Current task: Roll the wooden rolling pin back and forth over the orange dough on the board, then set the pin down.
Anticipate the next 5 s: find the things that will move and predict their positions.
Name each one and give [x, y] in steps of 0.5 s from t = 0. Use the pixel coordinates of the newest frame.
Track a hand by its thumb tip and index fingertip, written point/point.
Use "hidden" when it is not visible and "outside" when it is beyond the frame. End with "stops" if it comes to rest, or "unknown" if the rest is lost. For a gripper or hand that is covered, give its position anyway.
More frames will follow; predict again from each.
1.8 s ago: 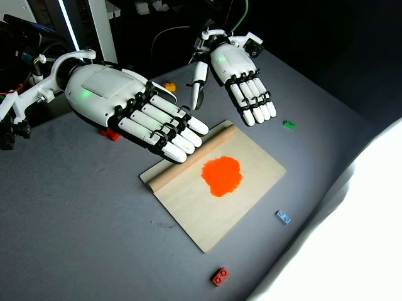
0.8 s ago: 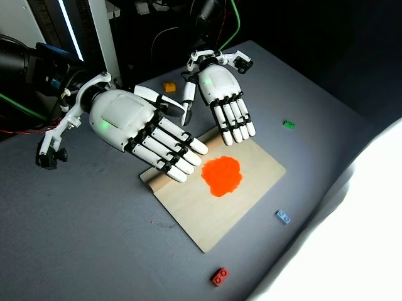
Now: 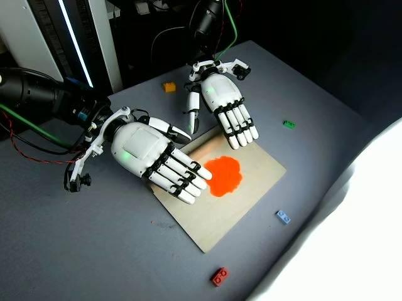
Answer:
wooden rolling pin: [193, 157] [193, 157] [194, 158] [196, 160] [198, 161] [201, 164] [203, 166] [205, 168] [208, 171] [211, 174] [214, 177]
left robot hand: [191, 140]/[211, 177] [192, 152]/[216, 179] [191, 153]/[216, 178] [191, 155]/[214, 181] [192, 157]/[215, 183] [193, 160]/[216, 186] [194, 162]/[217, 189] [197, 166]/[219, 193] [200, 169]/[221, 198] [203, 172]/[224, 203] [205, 175]/[226, 206]
right robot hand: [192, 134]/[236, 149] [195, 139]/[235, 154] [198, 141]/[235, 157] [204, 145]/[239, 160] [205, 147]/[240, 163] [204, 150]/[241, 165] [207, 152]/[245, 167] [210, 155]/[247, 171] [212, 158]/[249, 174] [214, 161]/[252, 177] [217, 164]/[257, 180]

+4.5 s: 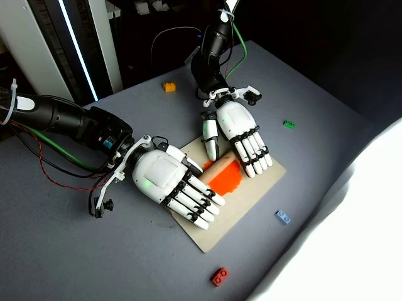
wooden rolling pin: [211, 174] [214, 177] [216, 180] [219, 183] [220, 186] [222, 191] [224, 195] [226, 198] [227, 201] stops
left robot hand: [203, 172]/[224, 203] [205, 175]/[226, 206] [206, 177]/[228, 210] [210, 179]/[232, 212] [212, 181]/[234, 214] [216, 183]/[238, 217] [219, 186]/[241, 219] [222, 188]/[244, 222] [224, 189]/[246, 224] stops
right robot hand: [214, 161]/[252, 177] [217, 164]/[257, 180] [220, 167]/[261, 183] [224, 171]/[265, 186] [225, 174]/[266, 189] [228, 177]/[269, 193] [231, 181]/[273, 196] [232, 183]/[274, 200] [234, 186]/[276, 203] stops

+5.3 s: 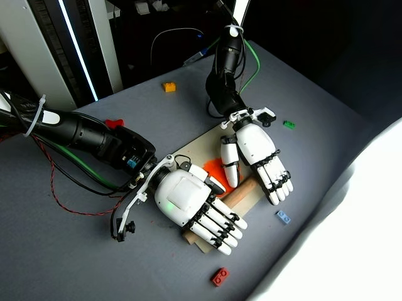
wooden rolling pin: [228, 203] [227, 204] [225, 204] [224, 203] [222, 201] [220, 199] [217, 196] [215, 195] [213, 193] [211, 191] [209, 189]
left robot hand: [225, 192]/[247, 227] [225, 192]/[246, 227] [225, 191]/[244, 227] [224, 190]/[241, 226] [223, 190]/[238, 225] [222, 191]/[235, 226] [220, 188]/[233, 224] [217, 187]/[229, 222] [212, 184]/[224, 219] [209, 182]/[221, 216] [206, 177]/[218, 211]
right robot hand: [234, 187]/[275, 204] [231, 182]/[272, 199] [228, 177]/[268, 193] [224, 173]/[263, 191] [220, 170]/[258, 188] [217, 167]/[252, 186] [215, 163]/[248, 182] [214, 161]/[246, 181] [214, 161]/[246, 181] [214, 159]/[246, 179] [212, 156]/[243, 176]

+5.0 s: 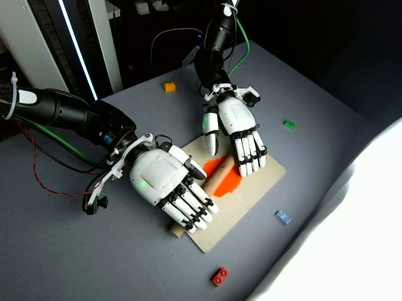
wooden rolling pin: [209, 189] [202, 184] [200, 182] [198, 180] [196, 179] [191, 174] [187, 171] stops
left robot hand: [206, 177]/[218, 211] [204, 174]/[214, 209] [202, 173]/[212, 207] [200, 172]/[210, 206] [198, 170]/[208, 205] [194, 169]/[205, 203] [192, 167]/[203, 201] [190, 166]/[201, 199] [188, 165]/[198, 198] stops
right robot hand: [212, 156]/[243, 176] [208, 151]/[238, 173] [205, 148]/[235, 170] [202, 145]/[232, 167] [202, 143]/[233, 164] [200, 140]/[231, 162] [198, 138]/[228, 160] [196, 136]/[226, 158] [195, 135]/[224, 157] [194, 135]/[223, 157] [197, 136]/[227, 158]

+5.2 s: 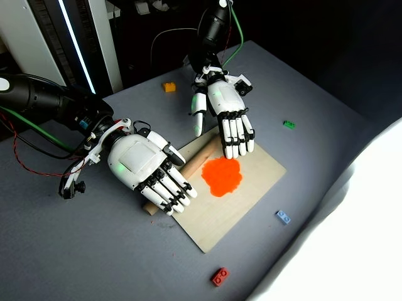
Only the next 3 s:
left robot hand: [185, 164]/[196, 196] [182, 161]/[193, 194] [181, 161]/[192, 194] [185, 160]/[197, 194] [192, 157]/[208, 193] [204, 145]/[231, 186] [214, 132]/[251, 179]
right robot hand: [198, 136]/[229, 159] [197, 134]/[227, 157] [199, 134]/[229, 158] [199, 135]/[229, 159] [198, 135]/[227, 160] [201, 130]/[230, 156] [207, 123]/[234, 149]

